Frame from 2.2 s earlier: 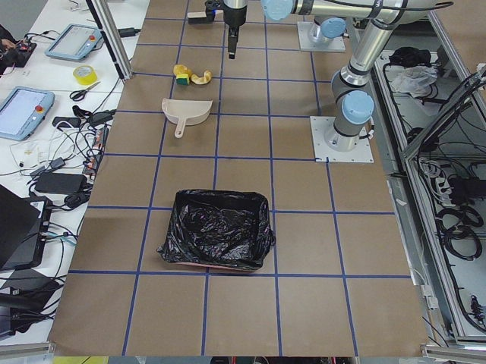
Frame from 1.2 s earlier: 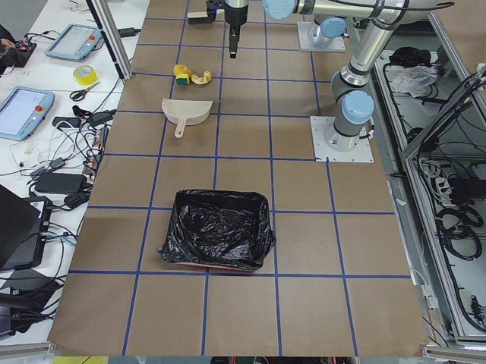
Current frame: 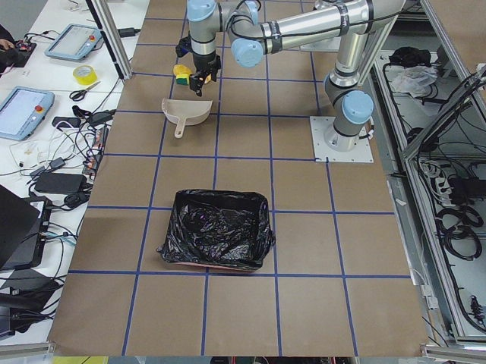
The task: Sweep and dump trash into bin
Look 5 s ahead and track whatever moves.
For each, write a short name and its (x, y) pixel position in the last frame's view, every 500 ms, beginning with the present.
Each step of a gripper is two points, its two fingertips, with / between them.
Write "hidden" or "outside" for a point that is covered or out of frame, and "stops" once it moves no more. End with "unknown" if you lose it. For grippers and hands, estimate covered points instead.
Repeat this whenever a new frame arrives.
beige hand brush with black bristles: hidden hidden (207, 16) (207, 16) (207, 16) (207, 16) (206, 15) (206, 15) (206, 14) (200, 19) (198, 30)
robot's left gripper: (199, 96)/(213, 83) (187, 106)/(206, 96) (179, 115)/(200, 110) (178, 120)/(199, 115) (178, 118)/(199, 114) (172, 121)/(193, 120) (169, 126)/(189, 128) (169, 129)/(188, 130) (172, 131)/(188, 132) (176, 132)/(187, 133) (179, 132)/(186, 132)
robot's right gripper: outside outside outside (221, 9)/(218, 1) (224, 13)/(221, 6) (225, 15)/(223, 9) (225, 16)/(223, 10) (225, 14)/(225, 12) (224, 12)/(223, 10) (218, 18)/(218, 16) (217, 32)/(218, 30)

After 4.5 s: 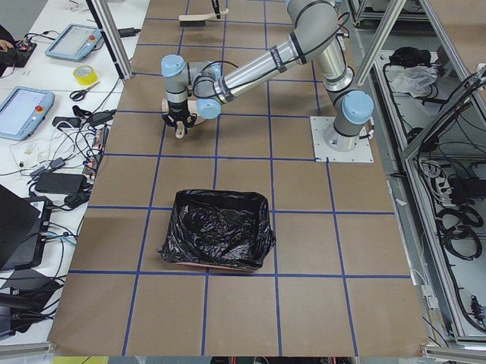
beige hand brush with black bristles: (199, 19) (198, 31) (198, 41) (198, 49) hidden hidden hidden hidden hidden hidden hidden
robot's right gripper: (218, 19)/(218, 17) (218, 33)/(218, 31) (220, 44)/(220, 41) (217, 53)/(218, 51) (215, 63)/(216, 60) (214, 72)/(215, 69) (215, 84)/(216, 81) (217, 95)/(218, 92) (217, 97)/(218, 94) (221, 90)/(222, 87) (232, 79)/(233, 75)

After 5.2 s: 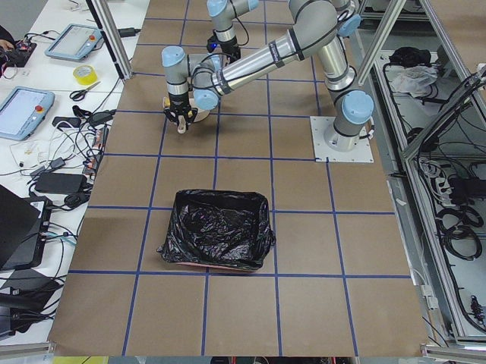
beige dustpan: (187, 110) (187, 110) (187, 110) (187, 110) (187, 110) (187, 110) (187, 110) (187, 110) (186, 108) (182, 121) (179, 135)
beige hand brush with black bristles: hidden hidden hidden hidden hidden hidden hidden hidden (204, 57) (204, 38) (204, 18)
curved croissant piece: hidden hidden hidden hidden (193, 101) (193, 102) (193, 102) (193, 102) (192, 100) (190, 114) (188, 127)
round orange-yellow bun: (171, 102) (171, 102) (171, 102) (171, 102) (171, 102) (171, 103) (171, 103) (171, 103) (169, 102) (164, 116) (158, 129)
robot's left gripper: (180, 129)/(187, 129) (180, 129)/(187, 129) (180, 129)/(187, 129) (180, 129)/(187, 129) (180, 129)/(187, 129) (180, 129)/(187, 129) (180, 129)/(187, 129) (180, 129)/(187, 129) (179, 128)/(186, 129) (176, 135)/(183, 135) (170, 153)/(179, 152)
robot's right gripper: (237, 77)/(239, 74) (241, 80)/(244, 77) (237, 85)/(239, 82) (227, 90)/(229, 87) (220, 94)/(222, 91) (217, 98)/(219, 96) (221, 100)/(224, 98) (228, 88)/(230, 85) (224, 63)/(226, 60) (224, 34)/(225, 31) (222, 14)/(223, 11)

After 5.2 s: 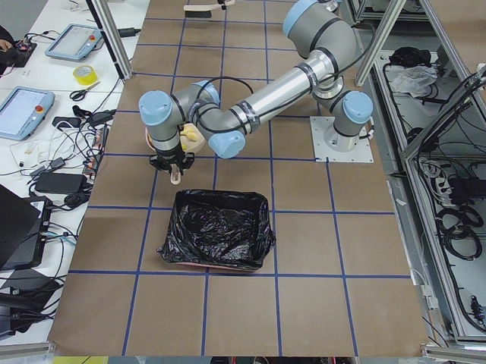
beige dustpan: (177, 141) (194, 177) (212, 213) (221, 231) (223, 232) (226, 231) (228, 231) (229, 231) (224, 226) (218, 220) (217, 218)
yellow and green sponge: (180, 145) (195, 182) (211, 219) (215, 233) (212, 229) (215, 228) (218, 224) (221, 221) hidden hidden hidden
curved croissant piece: (188, 133) (204, 170) (221, 206) (227, 221) (226, 216) (232, 211) hidden hidden hidden hidden hidden
round orange-yellow bun: (156, 136) hidden hidden hidden hidden hidden hidden (188, 216) stops
robot's left gripper: (173, 173)/(182, 172) (190, 219)/(201, 219) (204, 260)/(215, 261) (199, 273)/(210, 273) (197, 264)/(208, 266) (201, 256)/(212, 258) (203, 252)/(214, 254) (201, 246)/(212, 249) (192, 226)/(203, 228) (190, 217)/(202, 220) (195, 212)/(207, 215)
robot's right gripper: (224, 10)/(224, 8) (225, 12)/(225, 10) (225, 15)/(225, 13) (224, 16)/(224, 14) (224, 17)/(224, 15) (223, 16)/(223, 14) (220, 14)/(221, 5) (223, 0)/outside outside outside outside

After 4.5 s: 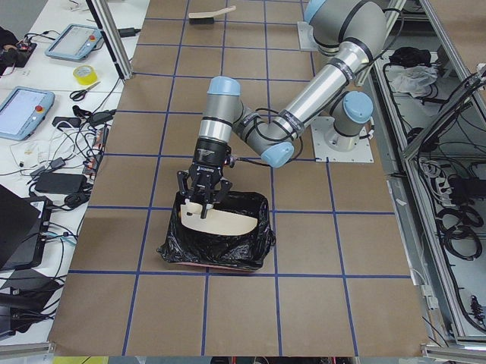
beige dustpan: (217, 220) (217, 218) (215, 213) (213, 208) (212, 206) (211, 205) (213, 203) (213, 198) (205, 166) (196, 134) (188, 104)
robot's left gripper: (190, 217)/(202, 220) (195, 212)/(207, 215) (193, 201)/(204, 204) (196, 194)/(208, 198) (201, 191)/(213, 194) (202, 186)/(214, 189) (203, 185)/(214, 188) (193, 187)/(204, 191) (176, 180)/(186, 184) (180, 156)/(190, 159) (184, 126)/(193, 126)

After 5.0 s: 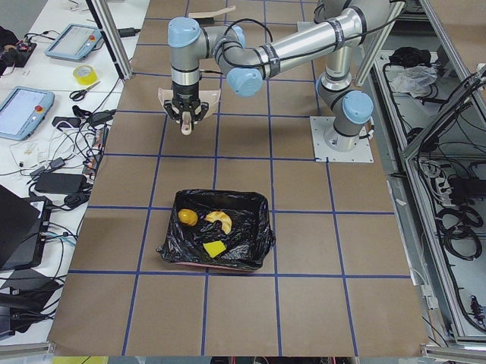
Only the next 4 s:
robot's left gripper: (183, 128)/(192, 128) (192, 113)/(199, 112) (184, 119)/(192, 119) (182, 126)/(189, 126) (183, 131)/(190, 131) (179, 127)/(192, 127) (174, 103)/(194, 101) (184, 90)/(201, 82) (204, 77)/(215, 64)

